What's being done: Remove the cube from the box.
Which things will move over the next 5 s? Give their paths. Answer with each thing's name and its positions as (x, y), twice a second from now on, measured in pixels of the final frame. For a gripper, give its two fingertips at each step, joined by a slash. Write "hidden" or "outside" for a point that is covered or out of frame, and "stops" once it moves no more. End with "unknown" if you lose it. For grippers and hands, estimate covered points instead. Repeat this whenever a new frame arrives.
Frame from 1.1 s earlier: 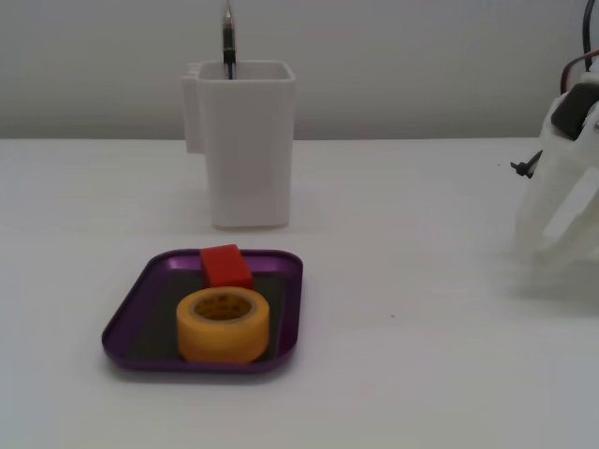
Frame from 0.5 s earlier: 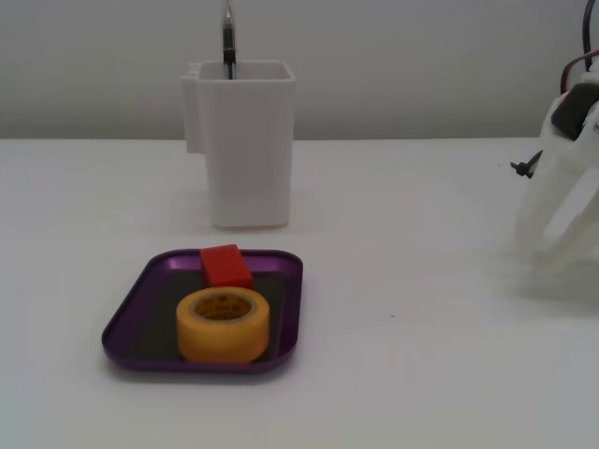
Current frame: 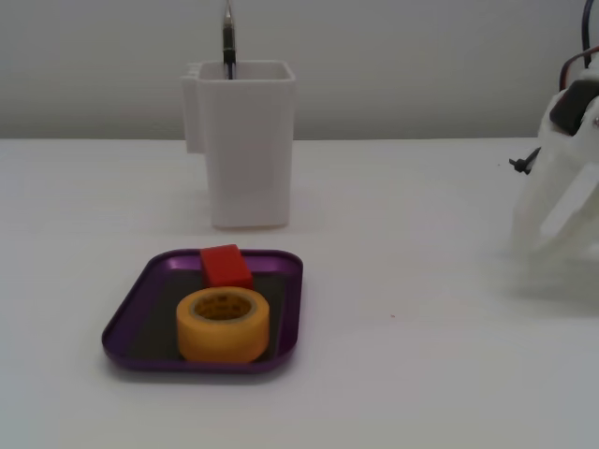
red cube: (226, 270) (226, 270) (226, 270) (226, 270) (226, 270) (226, 270) (228, 270) (229, 270) (230, 269) (252, 268) (255, 2)
white pen holder: (244, 143) (244, 143) (244, 143) (242, 143) (231, 142) stops
white robot gripper: (518, 255)/(532, 268) (481, 180)/(496, 196) (413, 138)/(456, 158) (293, 160)/(359, 174) (221, 218)/(294, 225) (198, 230)/(282, 237) (196, 248)/(283, 253) (196, 271)/(284, 273) (197, 294)/(285, 293) (221, 290)/(272, 289) outside

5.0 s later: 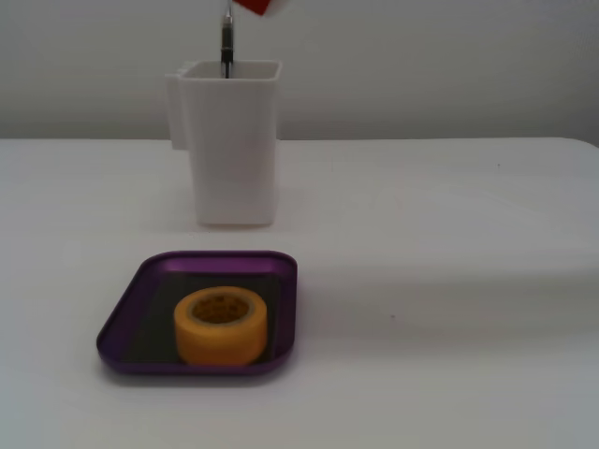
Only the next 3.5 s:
red cube: (255, 2) (318, 89) (382, 176) (402, 220) (416, 244) (417, 251) (413, 255) (406, 258)
white robot gripper: outside outside (376, 224)/(425, 234) (371, 232)/(418, 243) (387, 259)/(437, 265) (389, 266)/(438, 271) (379, 246)/(434, 255) (364, 214)/(428, 229)

